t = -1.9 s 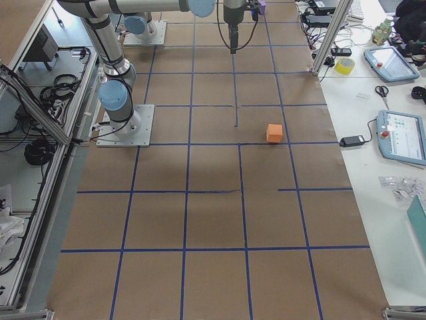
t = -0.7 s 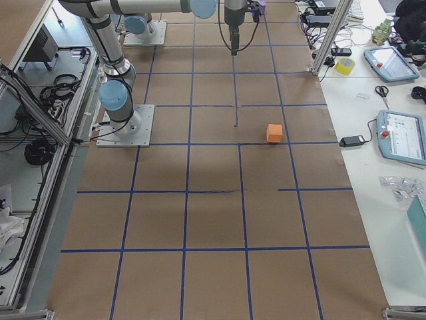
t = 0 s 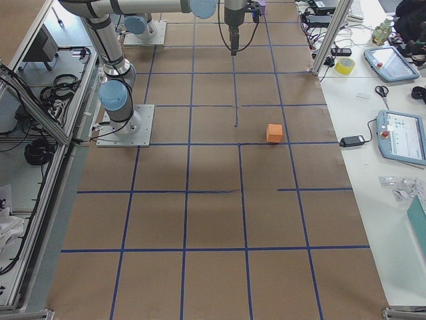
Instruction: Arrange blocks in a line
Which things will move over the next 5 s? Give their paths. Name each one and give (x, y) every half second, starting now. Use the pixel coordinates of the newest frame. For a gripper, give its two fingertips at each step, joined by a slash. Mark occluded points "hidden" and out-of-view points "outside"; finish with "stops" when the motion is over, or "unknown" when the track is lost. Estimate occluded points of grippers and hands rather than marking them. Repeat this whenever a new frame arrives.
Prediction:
orange block: (274, 133) (274, 133) (274, 133) (274, 133) (274, 133) (274, 133) (274, 133) (274, 133) (274, 133) (274, 115) (273, 97)
robot's right gripper: (232, 43)/(234, 56) (232, 43)/(234, 56) (232, 45)/(234, 58) (235, 57)/(236, 69) (253, 76)/(255, 89) (267, 99)/(268, 113) (272, 117)/(272, 131) (274, 123)/(274, 138) (275, 128)/(275, 141) (277, 128)/(277, 138) (275, 100)/(276, 108)

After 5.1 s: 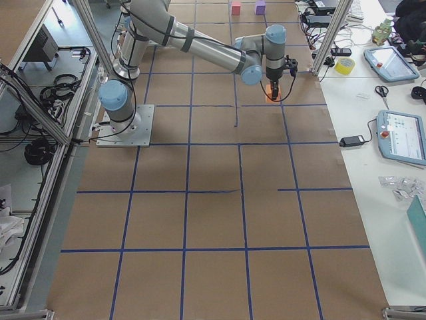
orange block: (273, 94) (265, 82) (258, 71) (252, 62) stops
robot's left gripper: outside outside outside outside outside outside outside outside outside/(243, 5) (252, 28)/(253, 35) (255, 48)/(256, 56)
robot's right gripper: (274, 94)/(274, 102) (263, 73)/(264, 80) (256, 64)/(256, 71) (253, 63)/(253, 70) (253, 64)/(253, 70) (253, 59)/(253, 69) (256, 50)/(255, 60) (258, 49)/(257, 60) (259, 59)/(258, 71) (259, 62)/(258, 74) (254, 55)/(254, 66)

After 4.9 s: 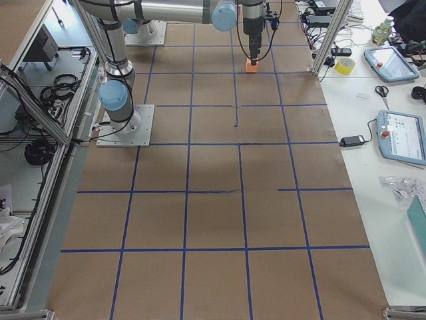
orange block: (252, 65) (252, 61) (253, 58) (254, 54) hidden hidden hidden hidden hidden hidden hidden
robot's left gripper: (256, 46)/(256, 54) (253, 56)/(253, 65) (250, 63)/(249, 71) (252, 59)/(251, 65) (262, 32)/(263, 38) (262, 4)/(264, 8) outside/(258, 0) (255, 1)/(256, 5) (254, 2)/(254, 6) (253, 2)/(253, 6) (251, 3)/(251, 7)
robot's right gripper: (254, 55)/(254, 66) (253, 56)/(253, 67) (252, 56)/(253, 67) (252, 57)/(253, 68) (252, 57)/(253, 67) (252, 57)/(253, 68) (252, 57)/(252, 68) (252, 57)/(253, 68) (251, 52)/(251, 63) (242, 39)/(242, 52) (240, 38)/(239, 52)

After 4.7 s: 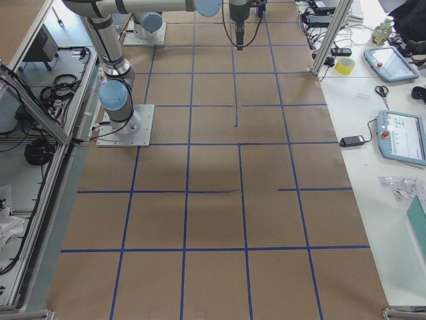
robot's left gripper: (252, 2)/(252, 6) (250, 3)/(251, 7) (250, 5)/(250, 9) (248, 7)/(249, 11) (248, 7)/(248, 11) (248, 7)/(248, 11) (247, 8)/(247, 12) (247, 9)/(247, 13) (247, 4)/(248, 11) outside outside

